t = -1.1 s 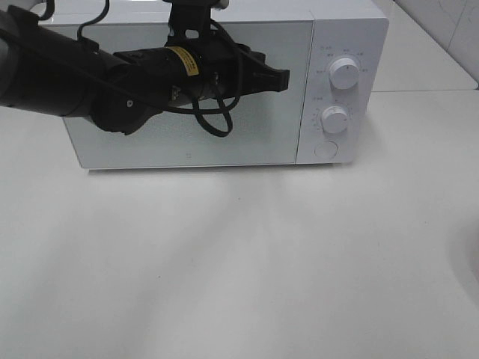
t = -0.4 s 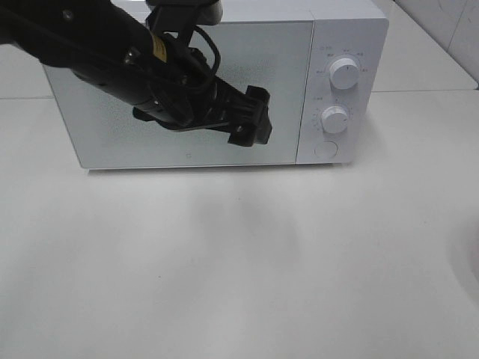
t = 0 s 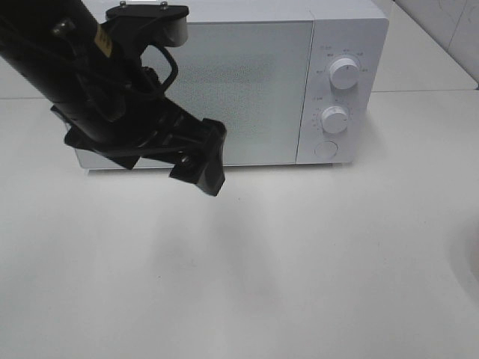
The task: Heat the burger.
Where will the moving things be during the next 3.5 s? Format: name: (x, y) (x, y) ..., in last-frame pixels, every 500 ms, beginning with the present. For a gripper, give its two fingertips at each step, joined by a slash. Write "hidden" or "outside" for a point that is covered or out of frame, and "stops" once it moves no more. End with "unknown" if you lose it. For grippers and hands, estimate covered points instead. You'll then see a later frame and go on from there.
black robot gripper: (130, 168)/(216, 194) (22, 163)/(106, 191) outside outside outside outside outside outside

